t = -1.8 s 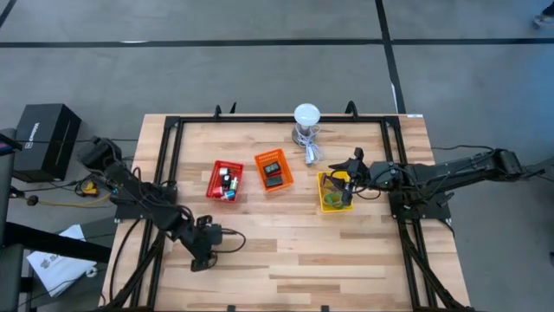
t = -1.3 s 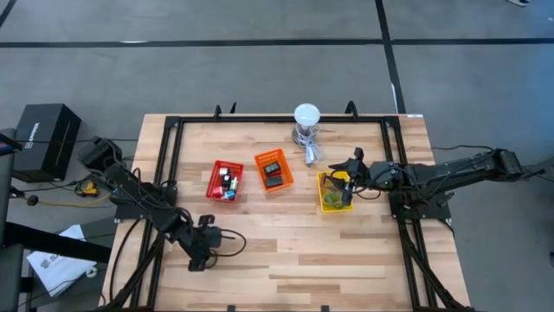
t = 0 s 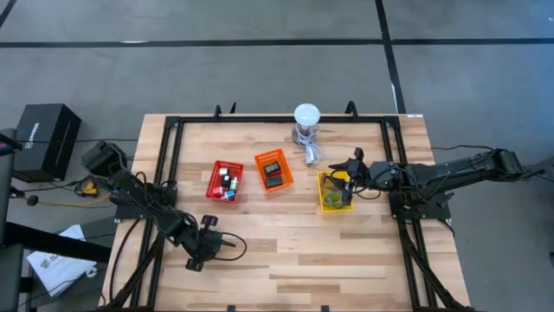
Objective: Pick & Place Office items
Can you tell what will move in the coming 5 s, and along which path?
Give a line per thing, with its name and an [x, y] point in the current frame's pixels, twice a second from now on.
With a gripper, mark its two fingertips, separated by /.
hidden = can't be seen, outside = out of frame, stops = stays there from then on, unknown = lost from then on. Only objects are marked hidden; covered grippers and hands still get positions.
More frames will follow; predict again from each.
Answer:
black tape roll: hidden hidden [241, 229] [245, 222] [250, 212] [255, 201] stops
robot's left gripper: [216, 248]/[214, 253] [226, 247]/[225, 247] [240, 230]/[240, 230] [249, 209]/[249, 209] [254, 194]/[254, 195] [259, 188]/[259, 189] stops
robot's right gripper: [325, 176]/[328, 167] [323, 170]/[327, 162] [305, 174]/[308, 166] [281, 189]/[282, 181] [274, 204]/[272, 195] [270, 205]/[268, 197] [258, 208]/[256, 200] [260, 205]/[258, 198] [258, 212]/[255, 204] [256, 211]/[253, 203] [255, 208]/[255, 207]

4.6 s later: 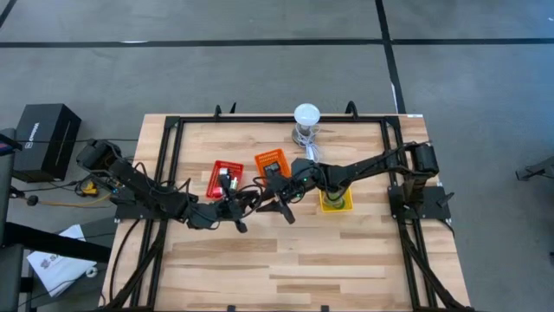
black tape roll: [255, 199] [257, 197] [259, 195] [262, 193] [269, 187] [286, 182] [308, 182] hidden hidden hidden hidden
robot's right gripper: [256, 211]/[254, 204] [255, 208]/[255, 207] [256, 203]/[256, 203] [259, 196]/[259, 195] [262, 193]/[262, 193] [280, 184]/[280, 184] [301, 186]/[301, 186] [322, 186]/[322, 185] [334, 187]/[334, 186] stops

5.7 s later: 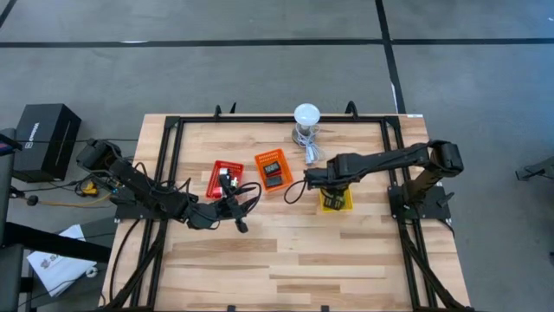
robot's left gripper: [256, 188]/[259, 195] [256, 188]/[259, 195] [256, 188]/[259, 195] [256, 188]/[259, 195] [256, 188]/[259, 195] [256, 188]/[259, 195] [254, 195]/[256, 203] [231, 195]/[232, 204] [207, 182]/[207, 191] [205, 196]/[203, 205] [212, 190]/[211, 198]
robot's right gripper: [335, 186]/[336, 183] [336, 187]/[338, 184] [336, 187]/[337, 184] [334, 192]/[336, 188] [333, 193]/[336, 187] [341, 199]/[344, 189] [338, 205]/[337, 194] [338, 197]/[335, 185] [348, 192]/[346, 180] [348, 187]/[347, 176] [352, 183]/[351, 171]

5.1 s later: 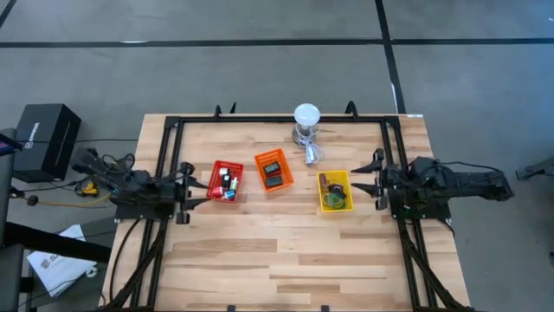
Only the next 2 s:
robot's left gripper: [213, 189]/[212, 198] [217, 181]/[217, 189] [218, 176]/[218, 184] [221, 178]/[221, 185] [223, 180]/[223, 187]

